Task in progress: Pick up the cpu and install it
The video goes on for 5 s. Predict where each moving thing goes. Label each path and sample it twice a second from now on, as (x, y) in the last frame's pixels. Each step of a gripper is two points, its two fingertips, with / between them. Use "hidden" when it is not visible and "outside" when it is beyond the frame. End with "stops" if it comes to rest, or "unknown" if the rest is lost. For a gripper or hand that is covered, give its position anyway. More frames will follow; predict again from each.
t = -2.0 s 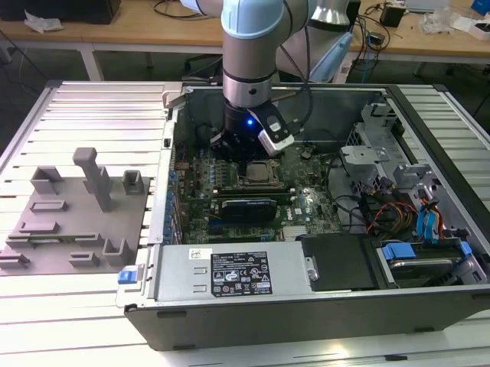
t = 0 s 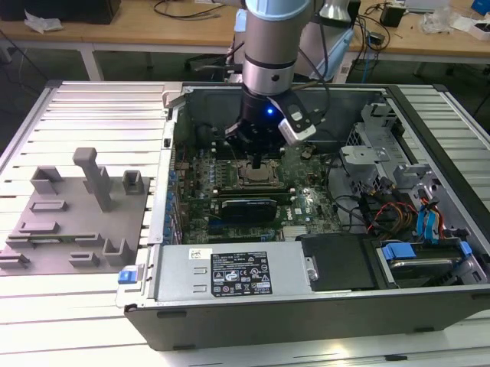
gripper: (256, 167)/(255, 167) (259, 166)/(259, 166) (260, 162)/(260, 162) (260, 162)/(260, 162) (260, 162)/(260, 162) (259, 161)/(259, 162) (254, 161)/(254, 161) (250, 161)/(249, 161) (246, 161)/(245, 161) (243, 160)/(243, 160) (243, 155)/(243, 155)

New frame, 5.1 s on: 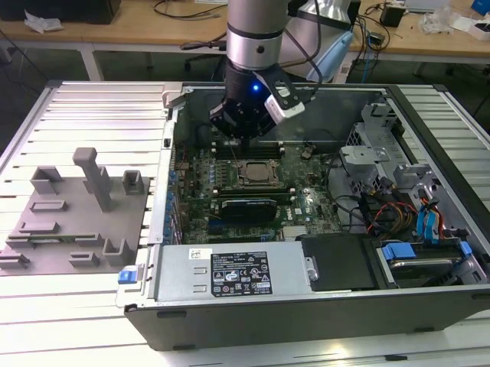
gripper: (243, 154)/(243, 154) (244, 150)/(243, 150) (244, 149)/(244, 149) (242, 149)/(242, 149) (238, 149)/(237, 149) (232, 149)/(231, 149) (227, 149)/(227, 149) (227, 149)/(226, 149) (226, 144)/(226, 144) (225, 139)/(224, 139) (222, 140)/(221, 140)

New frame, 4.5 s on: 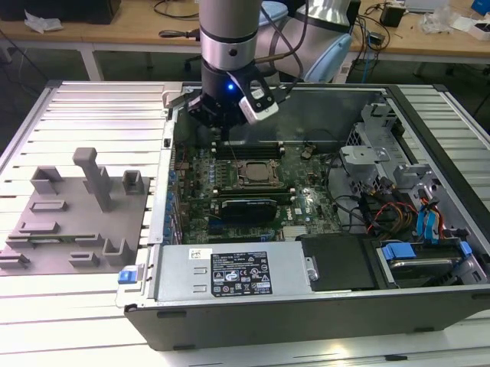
metal CPU socket lever: (232, 150) (232, 150) (232, 150) (232, 150) (232, 150) (233, 149) (234, 149) (240, 148) (248, 151) (253, 154) (253, 154)
gripper: (225, 139)/(224, 139) (222, 140)/(221, 140) (220, 136)/(220, 136) (220, 138)/(220, 138) (221, 138)/(221, 138) (221, 139)/(221, 139) (226, 140)/(225, 140) (237, 142)/(237, 142) (245, 143)/(245, 143) (246, 145)/(246, 145) (247, 147)/(247, 147)

